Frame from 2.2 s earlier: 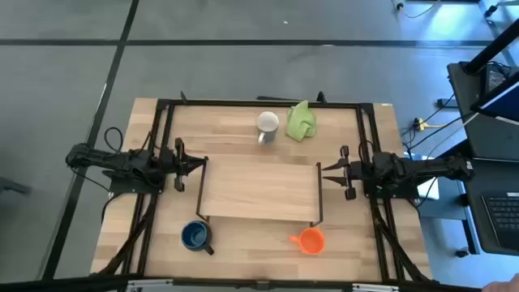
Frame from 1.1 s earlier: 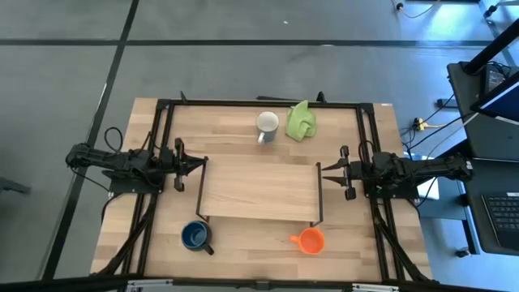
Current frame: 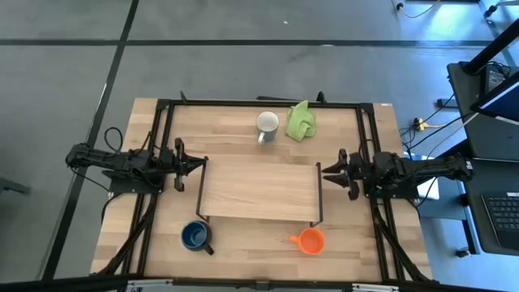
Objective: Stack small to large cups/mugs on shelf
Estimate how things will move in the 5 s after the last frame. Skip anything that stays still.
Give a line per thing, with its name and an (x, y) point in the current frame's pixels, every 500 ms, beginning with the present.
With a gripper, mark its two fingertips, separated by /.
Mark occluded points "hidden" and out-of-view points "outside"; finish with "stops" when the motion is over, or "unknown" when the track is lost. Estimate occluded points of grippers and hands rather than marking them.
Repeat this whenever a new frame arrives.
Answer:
robot's right gripper: (323, 178)/(322, 172) (326, 167)/(324, 163) (355, 139)/(351, 135) (307, 118)/(310, 111) (271, 120)/(274, 114) (260, 126)/(266, 117) (258, 127)/(266, 120) (254, 136)/(262, 128) (256, 130)/(263, 122) (282, 133)/(287, 120) (324, 186)/(336, 178)

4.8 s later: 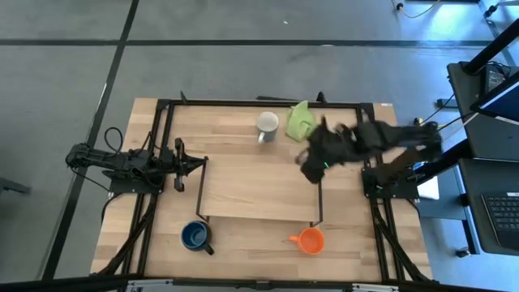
orange plastic cup: (310, 241) (310, 241) (310, 241) (307, 240) (302, 238) (301, 238) (299, 238) (297, 235) (301, 226) (305, 218) (306, 207)
robot's right gripper: (309, 161)/(319, 150) (339, 214)/(350, 207) (330, 243)/(340, 238) (326, 246)/(334, 242) (323, 249)/(331, 244) (311, 240)/(320, 236) (304, 240)/(312, 238) (308, 238)/(309, 238) (321, 238)/(321, 238) (331, 224)/(331, 224) (304, 189)/(305, 188)

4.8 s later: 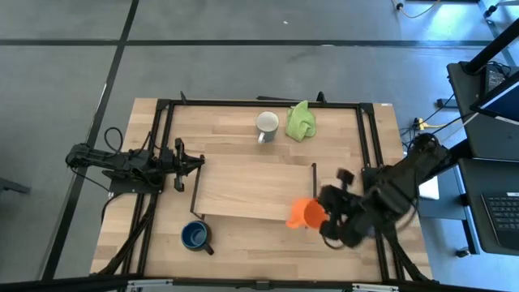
orange plastic cup: (307, 213) (304, 199) (301, 191) (299, 192) stops
robot's left gripper: (205, 161)/(205, 163) (205, 161)/(205, 163) (205, 161)/(205, 163) (205, 161)/(205, 163) (205, 161)/(205, 162) (205, 161)/(205, 163) (205, 161)/(205, 162) (205, 161)/(205, 163) (203, 156)/(203, 157) (176, 152)/(176, 154) (161, 184)/(161, 184)
robot's right gripper: (315, 199)/(315, 198) (301, 183)/(300, 182) (296, 182)/(296, 181) (293, 185)/(291, 182) (291, 187)/(285, 178) (286, 180)/(281, 171) (268, 131)/(269, 121) (264, 115)/(267, 106) (264, 110)/(268, 104) (271, 115)/(275, 108) (288, 119)/(292, 112)

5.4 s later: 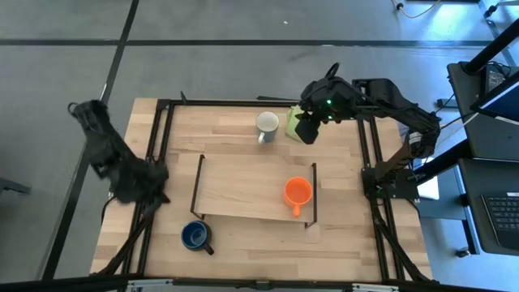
dark blue mug: (197, 237) (197, 237) (197, 237) (197, 237) (196, 236) (195, 240) (205, 233) (215, 225) (230, 212) (253, 191) (255, 191)
robot's left gripper: (170, 205)/(170, 205) (171, 224)/(171, 224) (177, 230)/(177, 230) (179, 232)/(184, 235) (180, 232)/(185, 235) (182, 232)/(184, 233) (180, 235)/(181, 235) (192, 221)/(192, 221) (227, 181)/(228, 182) (248, 171)/(248, 172) (252, 172)/(252, 172)
robot's right gripper: (296, 118)/(301, 110) (302, 116)/(306, 108) (301, 120)/(305, 112) (301, 120)/(305, 112) (301, 120)/(305, 112) (301, 120)/(305, 112) (301, 120)/(305, 112) (302, 120)/(306, 112) (316, 117)/(321, 109) (326, 117)/(332, 110) (326, 120)/(332, 114)

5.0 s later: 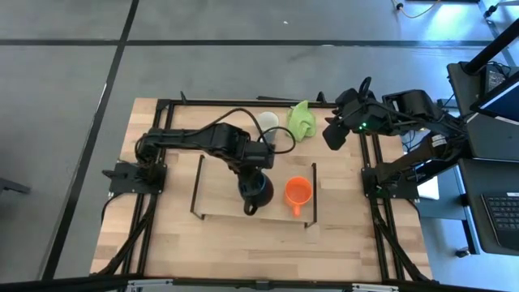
robot's right gripper: (326, 120)/(332, 114) (317, 120)/(324, 114) (310, 124)/(316, 118) (308, 118)/(314, 112) (308, 117)/(314, 111) (308, 117)/(314, 111) (308, 117)/(314, 110) (307, 113)/(313, 107) stops

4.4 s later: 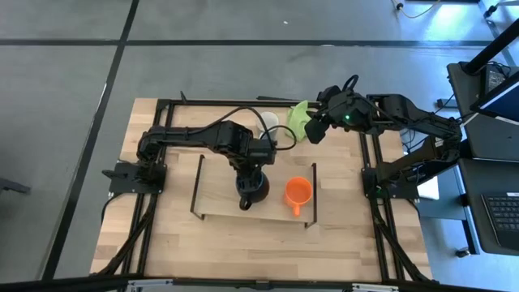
robot's left gripper: (250, 168)/(250, 169) (250, 169)/(250, 172) (249, 171)/(250, 173) (248, 169)/(249, 171) (248, 168)/(248, 170) (246, 169)/(247, 172) (246, 168)/(247, 173) (247, 160)/(248, 165) (242, 143)/(242, 147) (243, 163)/(243, 164) (245, 171)/(245, 171)

